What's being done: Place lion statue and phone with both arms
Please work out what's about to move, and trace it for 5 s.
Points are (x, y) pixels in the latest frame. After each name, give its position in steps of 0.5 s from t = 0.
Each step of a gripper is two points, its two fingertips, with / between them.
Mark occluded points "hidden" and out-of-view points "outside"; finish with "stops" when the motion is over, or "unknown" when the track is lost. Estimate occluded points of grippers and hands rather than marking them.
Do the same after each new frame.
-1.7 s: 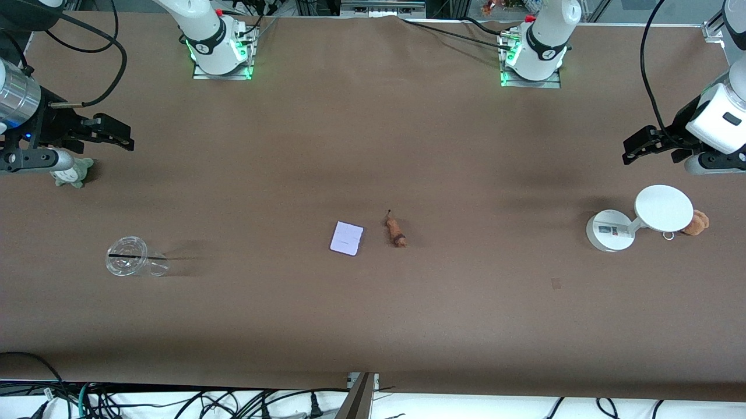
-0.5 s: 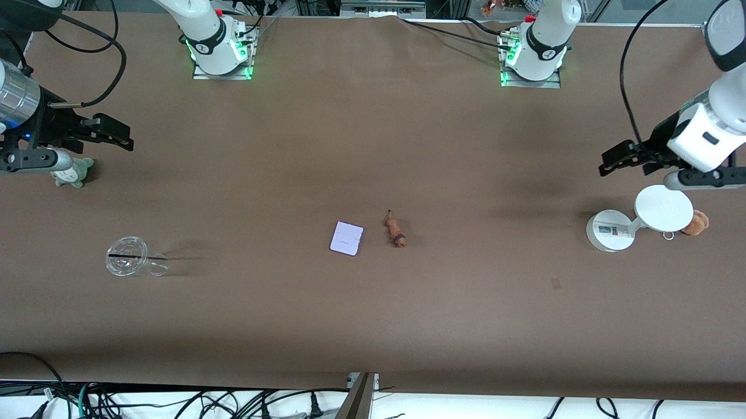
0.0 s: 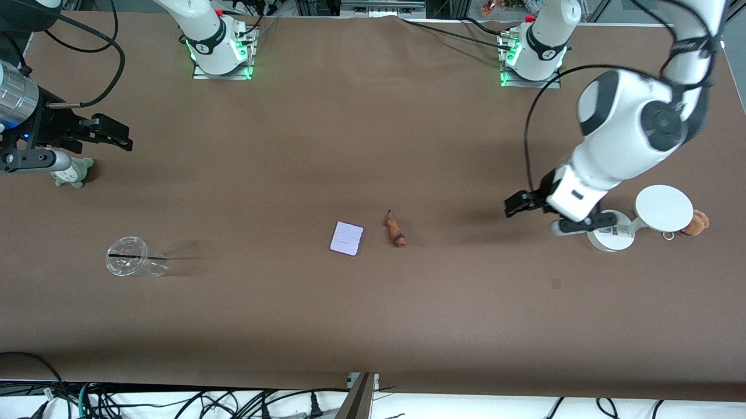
robot's left gripper: (506, 215)/(540, 210) (461, 228)/(492, 218) (425, 241)/(452, 225) (396, 246)/(419, 226) (383, 249)/(403, 228) (395, 247)/(404, 239) (417, 245)/(427, 238) (485, 258)/(498, 252) (540, 262)/(553, 258) (551, 265)/(564, 263) (542, 266)/(554, 265)
robot's right gripper: (83, 150)/(129, 147) (82, 150)/(128, 147) (82, 151)/(128, 149) (97, 162)/(141, 160) (140, 196)/(180, 194) (247, 225)/(281, 229) (280, 226)/(312, 234) (309, 223)/(340, 231) (327, 223)/(356, 230) (331, 229)/(360, 236) (332, 230)/(360, 237)

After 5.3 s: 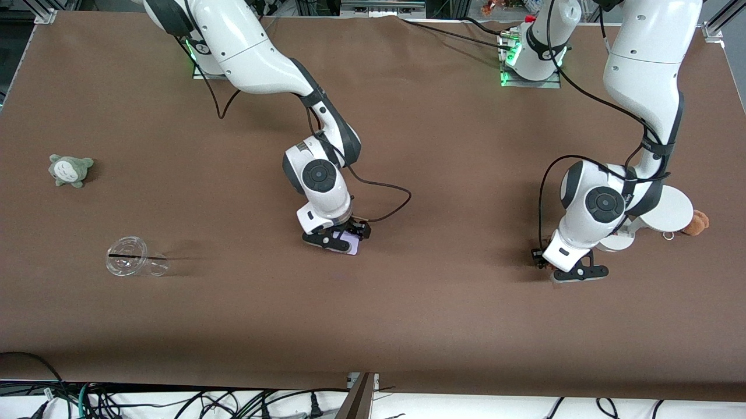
lavender folded phone: (346, 239) (339, 243) (286, 253) (234, 262) (204, 268) (201, 269) (197, 271) stops
robot's left gripper: (540, 266)/(556, 264) (540, 269)/(572, 265) (548, 270)/(582, 266) (565, 260)/(601, 255) (587, 246)/(627, 243) (632, 192)/(679, 189) (636, 163)/(684, 161) (632, 164)/(680, 162) (636, 169)/(684, 167) (639, 177)/(688, 175) (639, 178)/(689, 176)
robot's right gripper: (332, 231)/(360, 238) (328, 239)/(354, 243) (255, 264)/(283, 261) (207, 265)/(235, 259) (185, 267)/(213, 262) (185, 266)/(213, 264) (181, 267)/(208, 265) (179, 271)/(210, 269) (154, 261)/(191, 258) (115, 209)/(157, 205) (90, 158)/(135, 154)

